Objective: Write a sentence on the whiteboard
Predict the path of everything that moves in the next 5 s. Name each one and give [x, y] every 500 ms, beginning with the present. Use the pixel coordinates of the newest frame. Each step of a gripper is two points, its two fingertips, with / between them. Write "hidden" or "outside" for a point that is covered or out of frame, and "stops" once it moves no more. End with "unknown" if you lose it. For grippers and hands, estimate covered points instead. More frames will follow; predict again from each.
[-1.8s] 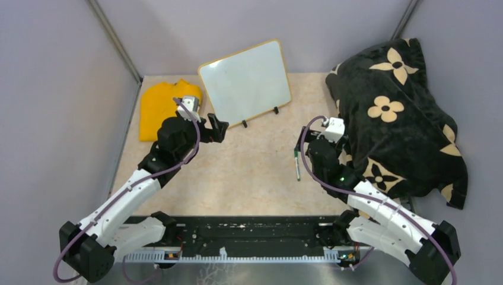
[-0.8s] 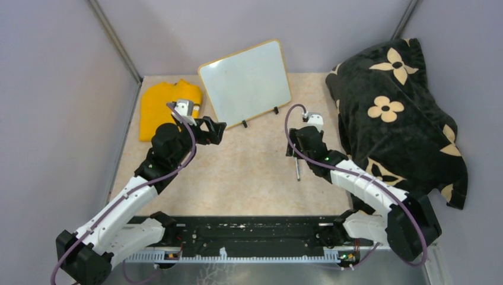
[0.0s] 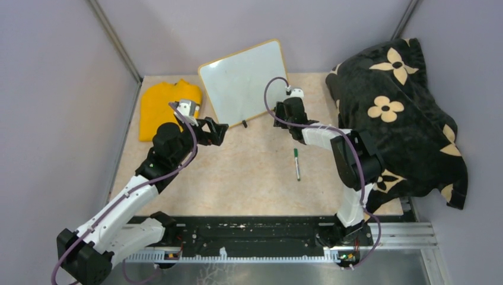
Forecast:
yellow-framed whiteboard: [246, 84] [246, 84] [246, 84] [246, 83] [249, 82] [254, 91] [253, 110] [251, 117] stops
robot's right gripper: [276, 119]/[288, 119] [273, 113]/[285, 113] [273, 113]/[282, 112] [274, 112]/[280, 111] [276, 112]/[277, 111] [278, 124]/[279, 124] [279, 146]/[280, 146] [277, 152]/[279, 152] [267, 147]/[284, 145] [283, 153]/[306, 156] [291, 164]/[308, 164]

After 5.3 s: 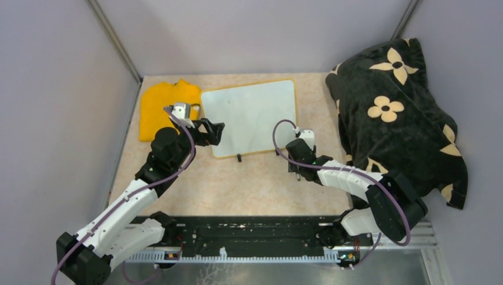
white marker pen: [297, 165] [297, 165] [297, 166] [295, 165] [283, 157] [265, 153] [258, 156] [253, 160] [252, 161] [250, 163] [247, 165]
green marker cap: hidden hidden hidden hidden [278, 140] [259, 135] [250, 138] [243, 142] [243, 143] [243, 145] [239, 148]
robot's left gripper: [202, 121]/[223, 123] [205, 121]/[225, 125] [205, 121]/[225, 125] [204, 121]/[225, 125] [203, 121]/[222, 125] [235, 127]/[243, 137] [244, 133]/[246, 143] [246, 137]/[246, 143] [247, 142]/[247, 144] [246, 144]/[246, 144] [243, 148]/[243, 148]
robot's right gripper: [294, 164]/[305, 164] [295, 164]/[300, 164] [296, 163]/[297, 163] [299, 162]/[299, 162] [284, 151]/[285, 151] [262, 149]/[263, 148] [253, 153]/[253, 153] [249, 157]/[250, 156] [249, 157]/[249, 156] [246, 162]/[252, 153] [239, 165]/[243, 157]

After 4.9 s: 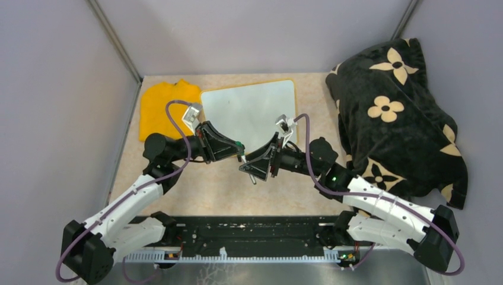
white marker pen: [248, 165] [245, 166] [248, 168] [252, 171] [255, 173] [267, 170] [279, 167] [284, 166] stops
green marker cap: [240, 148] [237, 149] [236, 145] [234, 140] [233, 135] hidden hidden hidden [213, 173] stops
robot's left gripper: [244, 148]/[244, 148] [242, 149]/[242, 149] [241, 149]/[241, 149] [240, 148]/[240, 148] [235, 132]/[235, 132] [216, 136]/[216, 136] [207, 156]/[207, 156] [210, 167]/[210, 167] [212, 172]/[212, 172] stops
robot's right gripper: [240, 166]/[244, 157] [239, 160]/[240, 156] [237, 161]/[237, 160] [242, 160]/[242, 160] [248, 167]/[248, 166] [268, 160]/[269, 160] [279, 158]/[280, 158] [281, 158]/[282, 157] stops

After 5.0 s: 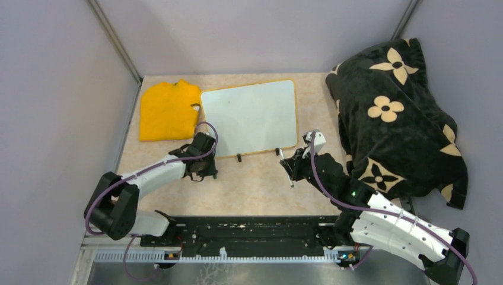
white marker pen: [286, 168] [286, 168] [282, 169] [268, 169] [258, 167] [255, 166] [254, 165] [253, 165] [252, 165] [249, 163] [249, 162]
robot's left gripper: [212, 173]/[216, 172] [211, 173]/[217, 172] [216, 151]/[230, 152] [244, 145]/[247, 154] [248, 151]/[248, 158] [250, 153]/[250, 157] [251, 152]/[251, 155] [251, 151]/[251, 152] [249, 151]/[249, 151] [244, 148]/[244, 148] [241, 145]/[241, 145]
robot's right gripper: [283, 160]/[284, 160] [283, 160]/[284, 160] [279, 161]/[281, 161] [261, 163]/[262, 162] [251, 161]/[252, 160] [248, 159]/[248, 158] [247, 159]/[247, 158] [246, 158]/[247, 158] [245, 161]/[250, 156] [244, 160]/[248, 155] [243, 159]/[245, 157]

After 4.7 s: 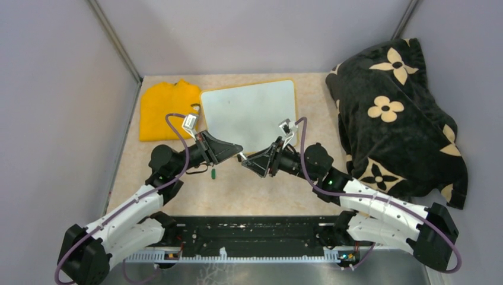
white marker pen: [249, 162] [248, 162] [248, 164] [250, 167] [251, 170] [251, 169] [250, 162] [243, 140] [239, 124] [240, 120] [240, 120]
robot's left gripper: [242, 147]/[242, 147] [240, 146]/[240, 146] [239, 146]/[239, 146] [239, 147]/[239, 152] [242, 153]/[242, 156] [243, 156]/[243, 157] [241, 152]/[241, 152] [228, 128]/[228, 128] [222, 114]/[222, 114] stops
robot's right gripper: [242, 161]/[247, 157] [242, 159]/[244, 157] [242, 159]/[242, 159] [244, 165]/[244, 165] [245, 168]/[245, 167] [245, 167]/[245, 166] [243, 168]/[249, 158] [251, 148]/[262, 136] [249, 132]/[264, 128] [246, 130]/[251, 122] [239, 132]/[239, 126]

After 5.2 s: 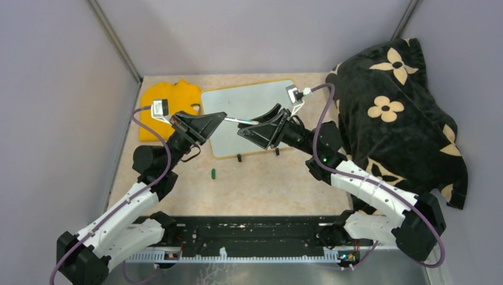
white marker pen: [240, 121] [241, 122] [243, 124] [243, 124] [243, 123] [242, 123] [242, 123] [242, 123] [245, 124] [263, 129] hidden
robot's left gripper: [224, 113]/[224, 113] [225, 114]/[225, 114] [227, 115]/[227, 115] [227, 115]/[227, 115] [226, 114]/[226, 114] [225, 114]/[225, 114] [225, 114]/[225, 114] [225, 114]/[225, 114] [225, 116]/[224, 116] [209, 120]/[213, 123] [193, 123]/[213, 129]
robot's right gripper: [238, 129]/[238, 124] [238, 123]/[239, 120] [237, 123]/[238, 121] [238, 121]/[239, 120] [238, 119]/[238, 118] [237, 118]/[238, 118] [237, 119]/[238, 118] [237, 119]/[237, 119] [237, 120]/[238, 120] [252, 125]/[253, 125] [278, 132]/[281, 132]

